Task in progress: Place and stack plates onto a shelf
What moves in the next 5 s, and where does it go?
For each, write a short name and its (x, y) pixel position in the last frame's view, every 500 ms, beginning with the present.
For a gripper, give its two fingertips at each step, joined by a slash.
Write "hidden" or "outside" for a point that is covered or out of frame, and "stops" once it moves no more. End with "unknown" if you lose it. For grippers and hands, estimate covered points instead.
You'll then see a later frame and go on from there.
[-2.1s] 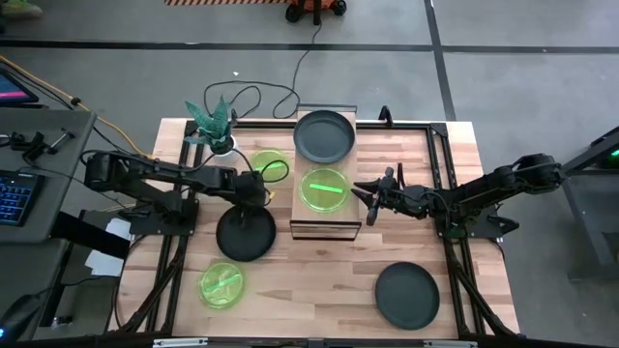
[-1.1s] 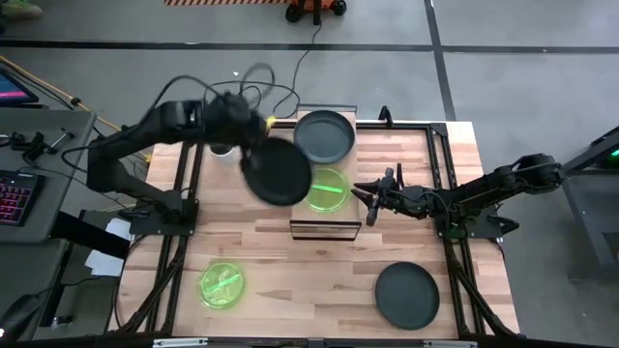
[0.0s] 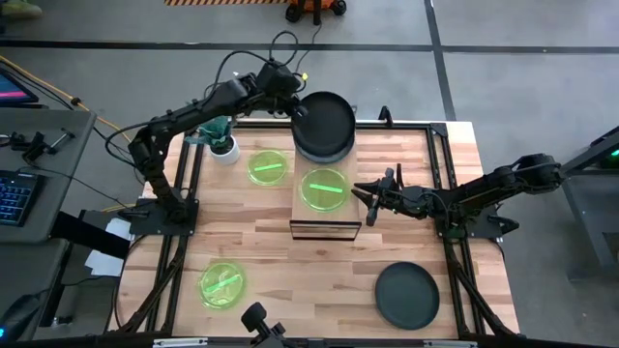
black plate: (324, 124) (324, 130) (323, 135) stops
robot's left gripper: (300, 104)/(300, 104) (301, 109)/(301, 109) (302, 110)/(305, 114) (300, 98)/(305, 105) (284, 141)/(286, 149) (271, 187)/(272, 195) (271, 183)/(272, 191) (272, 181)/(273, 189) (272, 181)/(273, 189) (276, 174)/(277, 182) (264, 182)/(265, 190)
robot's right gripper: (352, 190)/(354, 186) (352, 189)/(354, 185) (352, 189)/(354, 185) (353, 187)/(356, 182) (364, 184)/(367, 179) stops

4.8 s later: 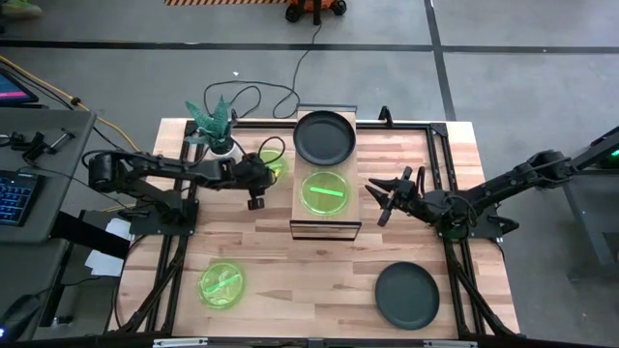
translucent green plate: (268, 167) (268, 167) (270, 166) (274, 172) (279, 177) (287, 184) (308, 197) (322, 201) (325, 195) stops
robot's left gripper: (267, 179)/(268, 187) (265, 183)/(265, 190) (267, 178)/(268, 185) (262, 184)/(262, 184) (261, 188)/(261, 188) (282, 212)/(282, 212) (307, 224)/(307, 224) (314, 215)/(314, 215) (315, 210)/(315, 211) (316, 204)/(314, 208) (302, 206)/(301, 215)

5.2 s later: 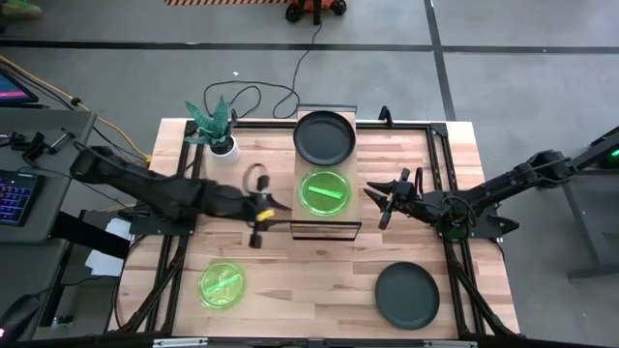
dark grey plate: (407, 295) (407, 295) (407, 295) (406, 294) (404, 292) (392, 298) (369, 309) (337, 284) (322, 190) (321, 139) (320, 134)
robot's left gripper: (292, 209)/(291, 218) (269, 201)/(269, 209) (269, 202)/(269, 211) (269, 203)/(269, 211) (270, 203)/(269, 212) (270, 203)/(269, 212) (270, 203)/(269, 212) (269, 201)/(269, 210) (265, 202)/(264, 211) (257, 203)/(256, 212) (258, 204)/(257, 213)
robot's right gripper: (364, 189)/(367, 184) (364, 191)/(366, 186) (385, 250)/(386, 246) (401, 265)/(404, 261) (404, 266)/(406, 262) (403, 270)/(403, 270) (385, 282)/(385, 282) (348, 257)/(348, 257) (343, 164)/(343, 164) (354, 115)/(354, 115) (346, 121)/(346, 121)

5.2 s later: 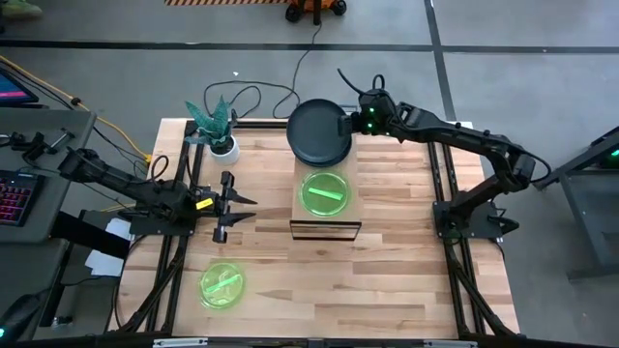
black plate: (324, 138) (323, 139) (321, 141) (318, 145) (316, 146) (314, 147) (314, 147) (314, 147) (314, 147) (314, 147) (322, 145)
dark grey plate: (319, 131) (319, 133) (317, 137) (316, 143) (315, 144) (313, 146) (313, 146) (313, 146) (313, 146) (313, 146) (322, 144)
robot's left gripper: (258, 204)/(257, 213) (258, 204)/(257, 213) (258, 204)/(257, 213) (258, 204)/(257, 213) (258, 203)/(257, 212) (258, 197)/(258, 206) (260, 197)/(261, 206) (261, 194)/(262, 203) (268, 163)/(269, 165) (284, 158)/(284, 158) (289, 152)/(289, 152)
robot's right gripper: (346, 121)/(346, 121) (345, 122)/(345, 122) (345, 125)/(345, 125) (344, 128)/(344, 128) (338, 130)/(342, 128) (337, 131)/(345, 126) (356, 142)/(364, 135) (374, 178)/(381, 172) (369, 168)/(370, 168) stops

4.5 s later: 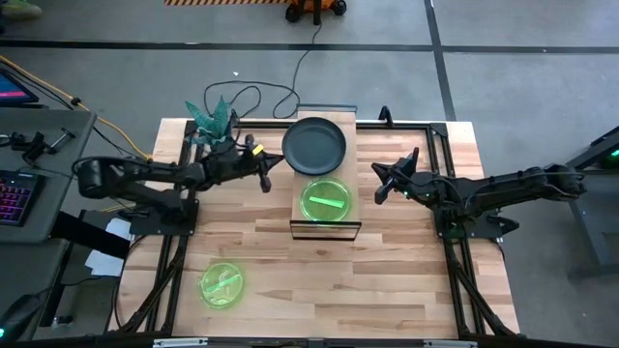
translucent green plate: (221, 285) (221, 285) (221, 285) (221, 285) (221, 285) (221, 285) (225, 291) (243, 286) (310, 214) (328, 195) (333, 197)
robot's left gripper: (284, 158)/(284, 158) (289, 152)/(289, 152) (274, 197)/(274, 197) (250, 255)/(249, 258) (245, 262)/(239, 273) (240, 261)/(234, 271) (235, 268)/(234, 270) (241, 269)/(241, 269) (288, 189)/(288, 189) (317, 169)/(317, 169) (322, 173)/(322, 173)

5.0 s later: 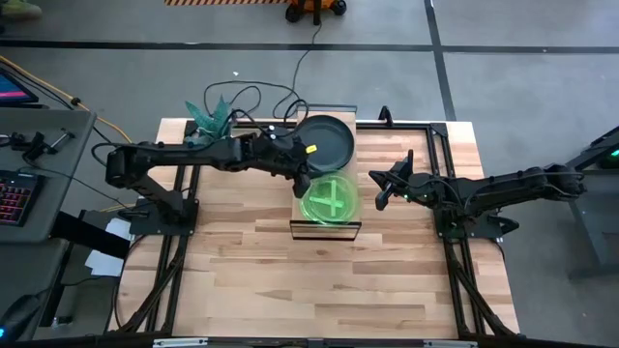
robot's left gripper: (322, 173)/(322, 173) (316, 174)/(316, 174) (315, 171)/(315, 171) (316, 177)/(316, 178) (316, 168)/(318, 175) (301, 173)/(302, 182) (266, 189)/(266, 198) (264, 189)/(263, 198) (263, 184)/(263, 193) (263, 184)/(263, 193) (256, 185)/(256, 194)
robot's right gripper: (369, 173)/(369, 173) (369, 173)/(369, 173) (369, 174)/(369, 174) (369, 174)/(369, 174) (369, 174)/(369, 174) (370, 174)/(370, 174) (370, 172)/(370, 172) (370, 169)/(370, 169) (369, 168)/(369, 168) (361, 177)/(361, 177) (376, 188)/(376, 188)

